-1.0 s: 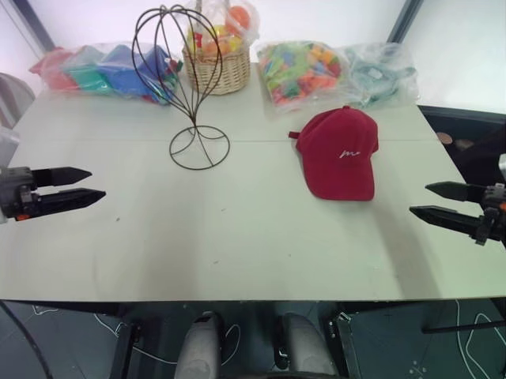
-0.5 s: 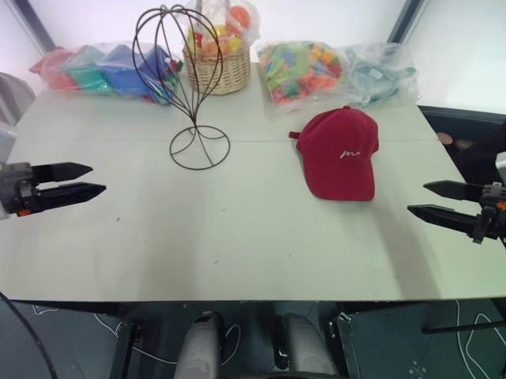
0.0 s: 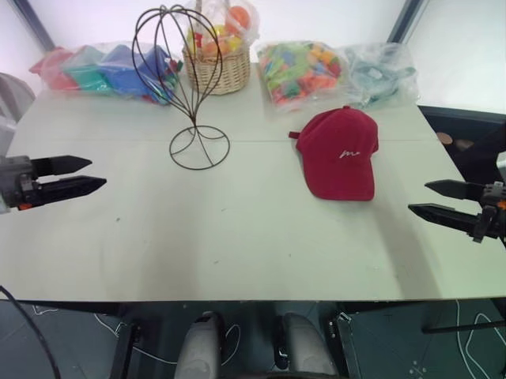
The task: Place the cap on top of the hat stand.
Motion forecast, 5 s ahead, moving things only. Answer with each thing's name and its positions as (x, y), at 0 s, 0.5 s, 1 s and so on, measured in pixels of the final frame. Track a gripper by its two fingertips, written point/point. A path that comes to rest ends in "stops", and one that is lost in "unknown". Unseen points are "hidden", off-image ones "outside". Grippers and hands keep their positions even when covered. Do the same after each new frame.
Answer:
red baseball cap: (338, 153) (338, 153) (338, 153) (330, 151) (329, 150) (317, 148) (313, 120) (313, 29) (222, 6) (182, 13) (170, 33)
left gripper: (92, 162)/(107, 181) (153, 164)/(158, 187) (164, 162)/(168, 184) (167, 163)/(169, 186) (169, 173)/(171, 197) (167, 169)/(170, 193) (153, 159)/(160, 182) (108, 118)/(118, 142) (74, 91)/(85, 115) (65, 89)/(76, 114) (62, 90)/(76, 113)
right gripper: (424, 185)/(407, 206) (411, 171)/(388, 198) (361, 174)/(356, 211) (379, 186)/(376, 209) (354, 178)/(350, 198) (334, 174)/(332, 192) (328, 154)/(328, 160) (327, 67)/(326, 73) (237, 11)/(234, 17) (197, 25)/(195, 32) (185, 67)/(184, 74)

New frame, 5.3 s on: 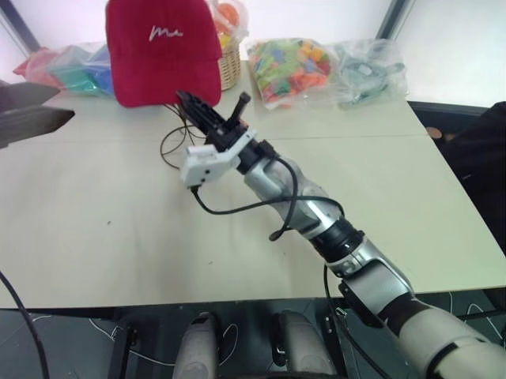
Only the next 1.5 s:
red baseball cap: (163, 44) (166, 65) (169, 72) (170, 77)
right gripper: (178, 92)/(178, 99) (178, 109)/(180, 128) (180, 113)/(181, 146) (191, 129)/(187, 167)

